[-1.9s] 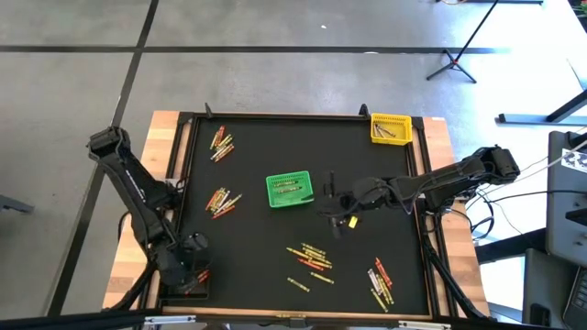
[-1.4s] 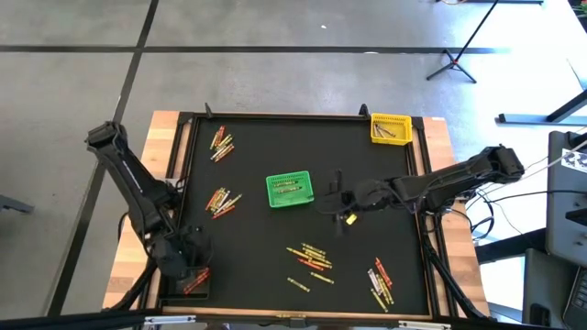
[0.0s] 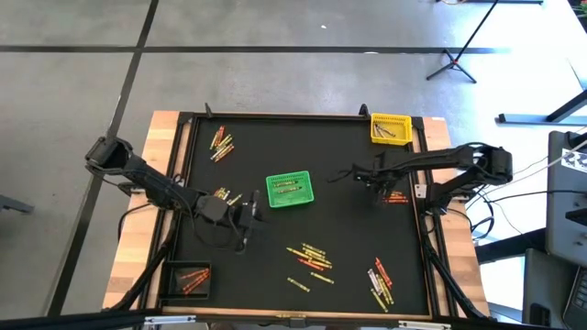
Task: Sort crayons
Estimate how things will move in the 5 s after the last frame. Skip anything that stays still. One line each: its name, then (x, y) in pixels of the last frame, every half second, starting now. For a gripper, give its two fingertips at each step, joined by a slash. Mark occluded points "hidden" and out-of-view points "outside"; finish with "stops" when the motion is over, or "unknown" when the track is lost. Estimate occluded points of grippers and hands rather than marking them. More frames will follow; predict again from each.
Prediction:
orange crayon: (391, 192) (391, 192) (391, 192) hidden hidden hidden (288, 216) (279, 219) (265, 231) (243, 257) (211, 279)
left gripper: (271, 221)/(265, 234) (273, 223)/(266, 234) (273, 222)/(266, 233) (272, 218)/(266, 231) (271, 214)/(266, 228) (277, 212)/(273, 225) (281, 211)/(279, 222) (278, 217)/(278, 222) (269, 230)/(268, 233) (245, 255)/(245, 258) (211, 277)/(211, 281)
right gripper: (386, 188)/(386, 197) (387, 190)/(387, 195) (380, 191)/(380, 195) (361, 193)/(361, 197) (341, 195)/(342, 199) (314, 205)/(315, 208) (290, 213)/(291, 217) (291, 215)/(292, 220) (309, 219)/(313, 230) (315, 226)/(319, 237) (315, 226)/(319, 237)

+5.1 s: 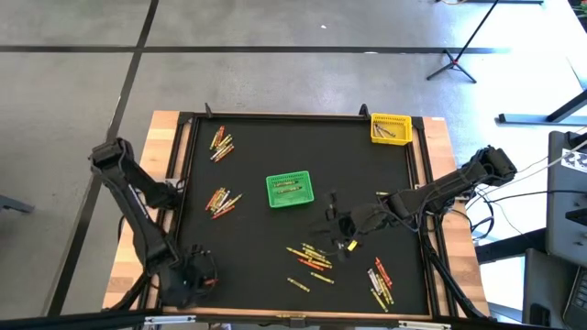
orange crayon: (206, 282) hidden hidden hidden hidden hidden (195, 276) stops
yellow crayon: (389, 194) hidden hidden hidden hidden hidden (389, 194) (389, 194) (387, 194) (381, 193) (375, 192)
left gripper: (206, 280)/(206, 284) (194, 278)/(194, 282) (197, 273)/(197, 282) (203, 264)/(203, 277) (219, 250)/(218, 264) (245, 233)/(243, 245) (262, 221)/(259, 233) stops
right gripper: (315, 226)/(319, 237) (315, 212)/(317, 224) (314, 210)/(317, 222) (313, 210)/(316, 222) (329, 205)/(331, 216) (359, 195)/(360, 206) (380, 188)/(380, 199) (381, 190)/(381, 198) (382, 191)/(381, 197) (377, 191)/(376, 195) (373, 190)/(372, 194)

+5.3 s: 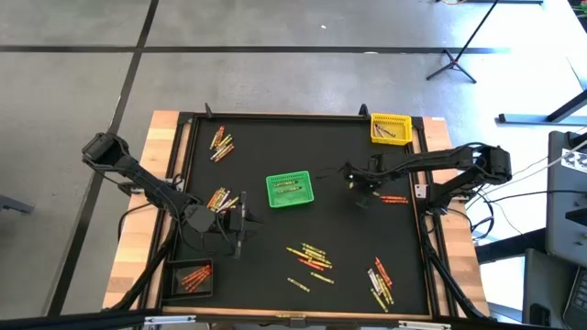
yellow crayon: (371, 192) (357, 212) (353, 227) hidden hidden hidden (306, 206) (297, 197) (289, 188) stops
right gripper: (370, 190)/(369, 193) (357, 210)/(356, 213) (354, 228)/(354, 232) (352, 241)/(354, 245) (345, 238)/(347, 242) (323, 219)/(324, 223) (306, 204)/(307, 208) (298, 194)/(298, 200) (290, 184)/(290, 192) (328, 185)/(328, 195) (368, 186)/(368, 196)

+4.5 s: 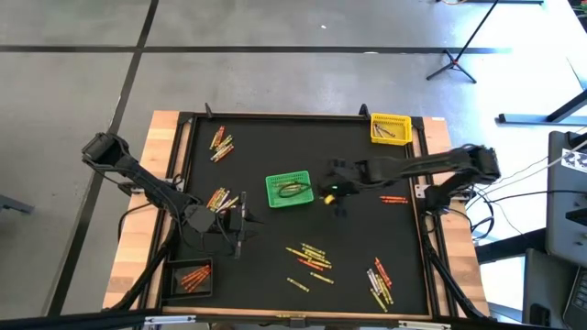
orange crayon: (393, 197) (393, 197) (393, 197) (393, 197) (393, 197) (392, 198) (387, 192) hidden (323, 217) (308, 218) (293, 219)
left gripper: (264, 223)/(259, 233) (264, 223)/(259, 233) (264, 223)/(259, 233) (264, 223)/(259, 233) (264, 223)/(259, 233) (264, 223)/(259, 233) (264, 223)/(259, 233) (264, 223)/(259, 233) (265, 222)/(260, 233) (271, 220)/(267, 231) (276, 217)/(273, 230)
right gripper: (328, 185)/(328, 195) (368, 186)/(368, 196) (386, 188)/(386, 198) (389, 192)/(388, 200) (391, 195)/(390, 199) (390, 195)/(389, 199) (378, 189)/(377, 192) (349, 194)/(349, 198) (324, 215)/(325, 218) (309, 216)/(310, 220) (294, 217)/(295, 221)

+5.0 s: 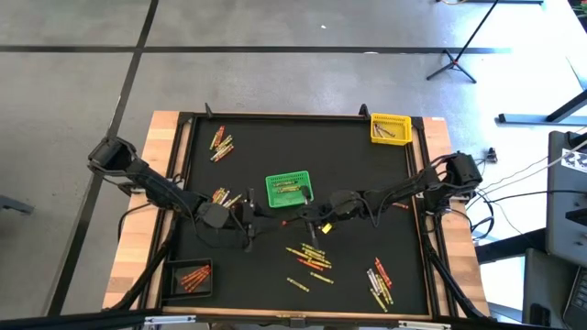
orange crayon: (293, 219) (284, 221) (265, 234) (246, 246) (222, 269) (203, 279) (198, 275) hidden hidden (194, 267) (194, 267)
left gripper: (276, 217)/(273, 230) (279, 221)/(278, 232) (262, 233)/(261, 241) (245, 245)/(245, 249) (222, 267)/(222, 270) (203, 277)/(203, 281) (198, 270)/(198, 280) (220, 259)/(219, 272) (247, 240)/(246, 252) (274, 218)/(273, 231) (273, 227)/(271, 238)
right gripper: (294, 217)/(295, 221) (287, 218)/(288, 222) (294, 229)/(297, 235) (301, 240)/(306, 248) (304, 244)/(309, 253) (303, 245)/(308, 254) (303, 245)/(308, 254) (306, 234)/(310, 244) (326, 220)/(330, 230) (351, 207)/(354, 217) (376, 200)/(376, 210)

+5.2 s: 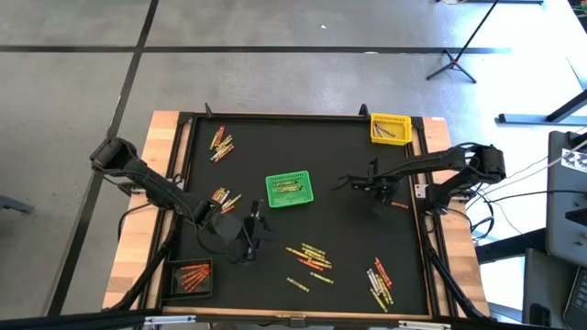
orange crayon: (395, 204) (394, 203) (392, 202) (384, 203) (353, 213) (318, 217) (294, 218) (286, 219) (283, 220) (264, 237) hidden
left gripper: (272, 230)/(270, 241) (272, 228)/(270, 240) (272, 227)/(270, 238) (273, 225)/(270, 237) (277, 221)/(274, 235) (280, 219)/(278, 233) (283, 217)/(281, 230) (283, 217)/(283, 227) (281, 219)/(281, 223) (258, 240)/(258, 244) (224, 261)/(224, 265)
right gripper: (386, 197)/(385, 207) (386, 197)/(385, 205) (385, 197)/(385, 203) (380, 199)/(379, 203) (353, 210)/(354, 214) (319, 215)/(320, 218) (297, 216)/(298, 220) (290, 215)/(291, 220) (287, 214)/(290, 223) (297, 218)/(301, 228) (298, 222)/(302, 232)

